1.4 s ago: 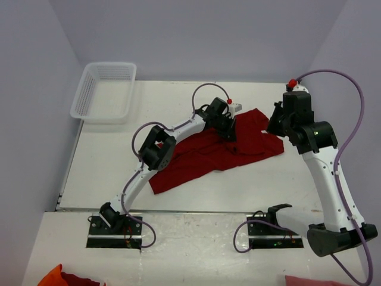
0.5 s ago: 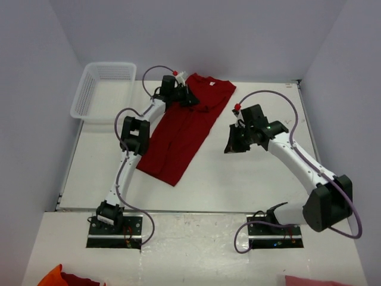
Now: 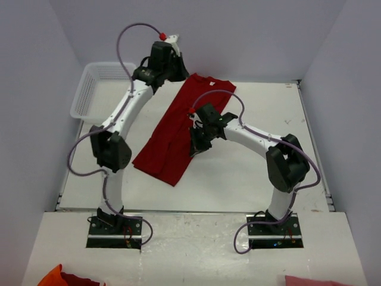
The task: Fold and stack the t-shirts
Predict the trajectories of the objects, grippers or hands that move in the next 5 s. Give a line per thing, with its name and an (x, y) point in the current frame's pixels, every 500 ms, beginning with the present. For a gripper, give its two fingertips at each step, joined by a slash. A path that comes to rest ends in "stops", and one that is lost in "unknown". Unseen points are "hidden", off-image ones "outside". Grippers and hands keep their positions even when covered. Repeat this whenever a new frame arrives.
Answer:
dark red t-shirt: (185, 127) (185, 127) (185, 127) (188, 129) (192, 130) (197, 132) (201, 139) (203, 143) stops
robot's left gripper: (189, 76)/(189, 76) (142, 144)/(142, 144) (139, 155)/(139, 155) (141, 144)/(141, 144) (152, 156)/(152, 156) (165, 165)/(165, 165) (177, 158)/(177, 158) (180, 175)/(180, 175) (178, 183)/(178, 183) (172, 189)/(173, 189) (171, 190)/(173, 190)
robot's right gripper: (190, 155)/(190, 155) (168, 169)/(168, 169) (171, 176)/(171, 176) (177, 181)/(177, 181) (193, 179)/(193, 179) (209, 178)/(209, 178) (213, 189)/(213, 189) (223, 197)/(223, 197) (220, 193)/(229, 194) (225, 201)/(233, 203) (222, 202)/(223, 202)

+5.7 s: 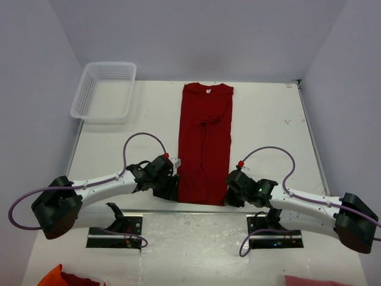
dark red t-shirt: (204, 144) (205, 145) (204, 146) (204, 147) (205, 142) (206, 132) (205, 126) stops
robot's left gripper: (170, 198)/(178, 200) (175, 198)/(183, 200) (179, 200)/(179, 200) (175, 201)/(175, 201) (176, 194)/(176, 194) (183, 149)/(183, 149) (186, 133)/(186, 133) (181, 122)/(187, 122) (181, 95)/(187, 95) (201, 140)/(201, 140) (206, 131)/(206, 131)
robot's right gripper: (223, 202)/(223, 202) (223, 203)/(223, 203) (224, 203)/(224, 203) (227, 204)/(227, 204) (227, 196)/(227, 196) (233, 155)/(233, 155) (226, 140)/(226, 140) (226, 124)/(229, 124) (235, 109)/(243, 110) (218, 134)/(218, 134) (216, 150)/(216, 150)

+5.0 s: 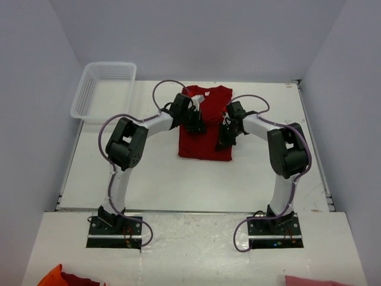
dark red t-shirt: (206, 123) (206, 122) (206, 122) (206, 122) (206, 122) (206, 123) (205, 130) (204, 134) stops
robot's left gripper: (206, 132)/(206, 132) (203, 127)/(203, 127) (199, 126)/(199, 126) (197, 129)/(197, 129) (195, 145)/(195, 145) (192, 150)/(192, 150) (192, 159)/(192, 159) (188, 165)/(188, 165) (184, 151)/(188, 152) (163, 155)/(174, 154) (165, 156)/(175, 155)
robot's right gripper: (216, 149)/(216, 149) (216, 150)/(216, 150) (216, 139)/(216, 139) (216, 123)/(216, 123) (219, 122)/(219, 122) (220, 123)/(220, 123) (221, 129)/(221, 129) (223, 134)/(223, 134) (222, 135)/(231, 138) (226, 164)/(236, 169) (225, 169)/(233, 173)

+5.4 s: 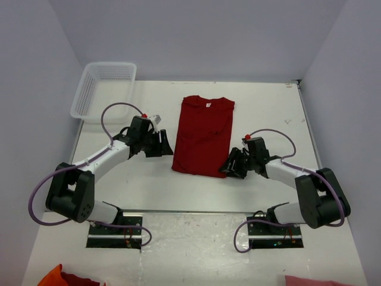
dark red t-shirt: (204, 137) (204, 137) (204, 137) (204, 137) (204, 137) (200, 142) (197, 152) (198, 156) (199, 146) (198, 139) (196, 134)
robot's left gripper: (163, 155)/(172, 153) (162, 156)/(172, 155) (166, 165)/(176, 163) (171, 168)/(181, 165) (177, 167)/(179, 166) (179, 175)/(179, 175) (176, 188)/(176, 188) (173, 191)/(173, 191) (180, 158)/(180, 158) (178, 128)/(178, 128) (166, 102)/(183, 102)
robot's right gripper: (219, 170)/(226, 174) (221, 175)/(221, 175) (221, 175)/(221, 175) (220, 175)/(220, 175) (220, 175)/(220, 175) (222, 176)/(222, 176) (225, 180)/(225, 180) (226, 189)/(226, 189) (222, 160)/(222, 160) (219, 122)/(219, 122) (219, 97)/(234, 99)

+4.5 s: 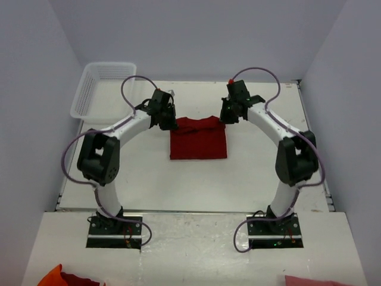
dark red t-shirt: (198, 139) (196, 134) (195, 132) (197, 138) (198, 148) (201, 154) stops
robot's left gripper: (178, 128)/(178, 128) (166, 104)/(183, 104) (191, 110)/(191, 110) (198, 133)/(198, 133) (198, 146)/(198, 146) (200, 150)/(200, 150) (200, 143)/(200, 143) (203, 140)/(203, 140) (189, 126)/(189, 126) (184, 118)/(184, 118) (186, 126)/(186, 126)
robot's right gripper: (220, 122)/(220, 122) (218, 98)/(233, 100) (217, 112)/(217, 112) (210, 123)/(210, 123) (212, 127)/(212, 127) (217, 125)/(217, 125) (218, 137)/(218, 137) (208, 155)/(208, 155) (208, 158)/(208, 158) (206, 147)/(206, 147) (210, 132)/(218, 133)

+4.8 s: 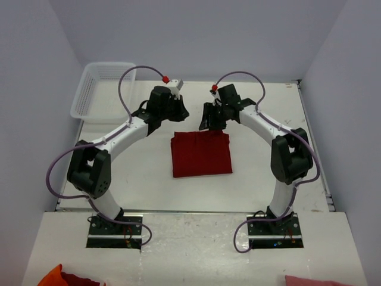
robot's left gripper: (188, 114)/(188, 114) (182, 129)/(182, 129) (181, 131)/(181, 131) (172, 134)/(177, 134) (171, 134)/(179, 134) (178, 134)/(178, 134) (173, 134)/(173, 134) (172, 133)/(172, 133) (162, 124)/(171, 124) (190, 126)/(190, 126) (187, 137)/(187, 137)
robot's right gripper: (201, 129)/(209, 130) (219, 132)/(227, 133) (219, 129)/(222, 130) (220, 129)/(220, 129) (220, 129)/(220, 129) (220, 129)/(220, 129) (223, 129)/(223, 129) (227, 129)/(227, 129) (229, 122)/(238, 124) (224, 130)/(224, 130) (220, 137)/(220, 137)

